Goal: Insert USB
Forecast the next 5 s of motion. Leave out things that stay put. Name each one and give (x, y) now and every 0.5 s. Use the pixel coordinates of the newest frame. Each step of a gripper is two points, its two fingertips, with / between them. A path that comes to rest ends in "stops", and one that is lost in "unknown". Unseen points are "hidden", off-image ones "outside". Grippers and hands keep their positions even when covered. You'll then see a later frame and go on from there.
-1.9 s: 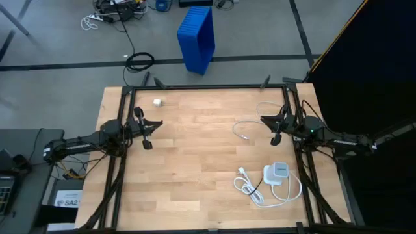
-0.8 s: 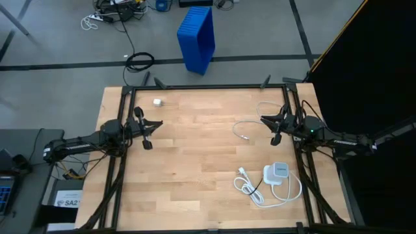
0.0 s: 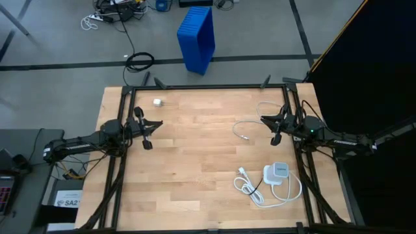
robot's left gripper: (163, 124)/(163, 124) (163, 124)/(163, 124) (163, 124)/(163, 124) (163, 124)/(163, 124) (160, 120)/(160, 120) (149, 112)/(149, 112) (159, 102)/(159, 102) (173, 105)/(177, 111) (159, 99)/(169, 108) (154, 99)/(165, 106) (155, 99)/(164, 104)

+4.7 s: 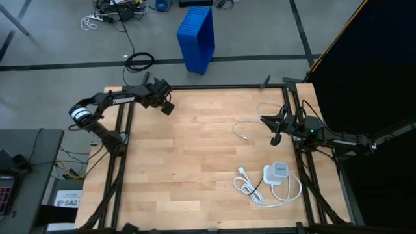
white USB charger cube: hidden hidden (157, 103) hidden hidden (183, 122) (197, 139) (212, 153) (216, 156) (218, 159) (219, 162)
robot's left gripper: (154, 99)/(165, 105) (155, 97)/(164, 103) (154, 98)/(163, 102) (154, 100)/(161, 103) (156, 102)/(162, 105) (172, 112)/(176, 115) (202, 139)/(202, 145) (215, 151)/(214, 158) (219, 152)/(219, 159) (220, 153)/(219, 160) (221, 159)/(220, 166)
robot's right gripper: (261, 118)/(261, 117) (261, 119)/(261, 117) (261, 118)/(261, 117) (261, 119)/(261, 117) (261, 118)/(261, 117) (261, 119)/(261, 117) (261, 118)/(261, 117) (261, 117)/(262, 116) (259, 130)/(258, 129) (254, 136)/(254, 135) (242, 144)/(242, 141)

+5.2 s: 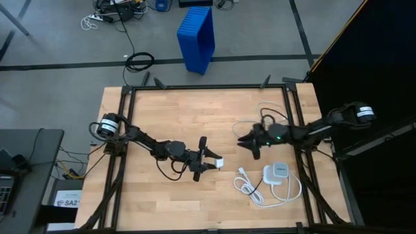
white USB charger cube: (219, 163) (219, 162) (219, 162) (213, 161) (200, 163) (198, 166) (196, 168) (205, 172) (222, 174) (222, 173) (219, 164)
white USB cable: (257, 120) (257, 120) (257, 120) (255, 120) (228, 125) (224, 128) (220, 131) stops
robot's left gripper: (221, 159)/(220, 166) (221, 158)/(220, 165) (221, 159)/(220, 166) (215, 157)/(214, 164) (201, 159)/(201, 167) (196, 161)/(196, 168) (197, 164)/(196, 171) (206, 167)/(206, 173) (224, 170)/(223, 176) (223, 171)/(222, 177) (216, 157)/(216, 169)
robot's right gripper: (237, 144)/(237, 141) (246, 138)/(247, 134) (246, 140)/(248, 136) (234, 140)/(234, 140) (206, 149)/(206, 149) (202, 156)/(202, 155) (210, 165)/(209, 157) (218, 173)/(213, 167) (220, 179)/(215, 172) (219, 178)/(216, 174) (216, 169)/(214, 164)

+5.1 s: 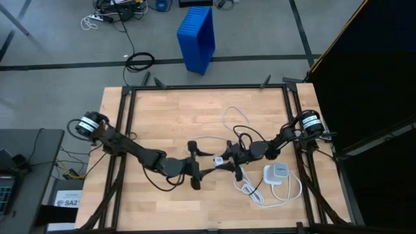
white USB charger cube: (218, 161) (217, 153) (216, 150) (210, 145) (210, 146) (209, 150) (209, 158) stops
robot's left gripper: (214, 155)/(215, 168) (212, 144)/(216, 156) (213, 143)/(217, 154) (212, 137)/(216, 146) (213, 141)/(215, 147) (211, 147)/(212, 153) (211, 153)/(212, 159) (213, 155)/(213, 161) stops
robot's right gripper: (214, 165)/(213, 161) (213, 154)/(215, 149) (213, 148)/(215, 144) (208, 146)/(210, 142) (208, 150)/(211, 145) (210, 160)/(215, 148) (213, 163)/(213, 153) (209, 164)/(210, 153) (209, 162)/(210, 155) stops

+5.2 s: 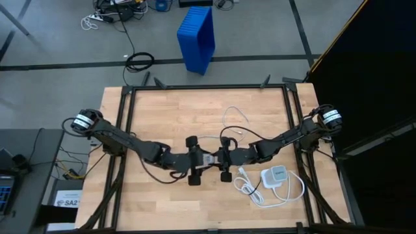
white USB charger cube: (209, 159) (216, 160) (224, 152) (225, 152) (225, 152) (228, 150) hidden (246, 150) hidden hidden hidden
robot's left gripper: (211, 153)/(212, 165) (212, 156)/(213, 166) (196, 148)/(198, 156) (196, 149)/(197, 157) (195, 150)/(196, 158) (197, 149)/(198, 157) (198, 150)/(199, 158) (197, 150)/(198, 158) (194, 151)/(194, 158) (196, 155)/(196, 155) (201, 159)/(201, 159)
robot's right gripper: (208, 163)/(208, 158) (214, 164)/(213, 159) (222, 155)/(222, 150) (222, 157)/(222, 152) (223, 157)/(223, 152) (229, 154)/(230, 149) (246, 154)/(247, 149) (246, 156)/(248, 147) (235, 151)/(238, 142) (214, 159)/(214, 153) (210, 159)/(210, 154)

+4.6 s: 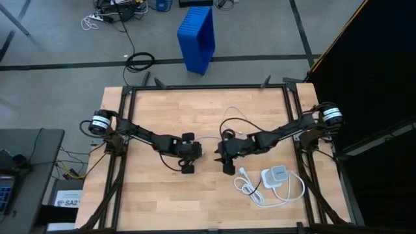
robot's left gripper: (196, 155)/(196, 155) (202, 161)/(202, 161) (205, 164)/(205, 164) (203, 161)/(203, 161) (205, 160)/(205, 160) (205, 161)/(205, 161) (205, 162)/(205, 162) (205, 162)/(205, 162) (201, 150)/(201, 152) (202, 156)/(202, 158) (209, 158)/(209, 163)
robot's right gripper: (214, 159)/(214, 153) (210, 160)/(210, 154) (211, 160)/(211, 156) (210, 161)/(210, 157) (212, 160)/(212, 158) (212, 159)/(212, 159) (212, 161)/(212, 159) (211, 163)/(211, 163) (208, 157)/(208, 157) (208, 156)/(208, 156) (217, 159)/(217, 159)

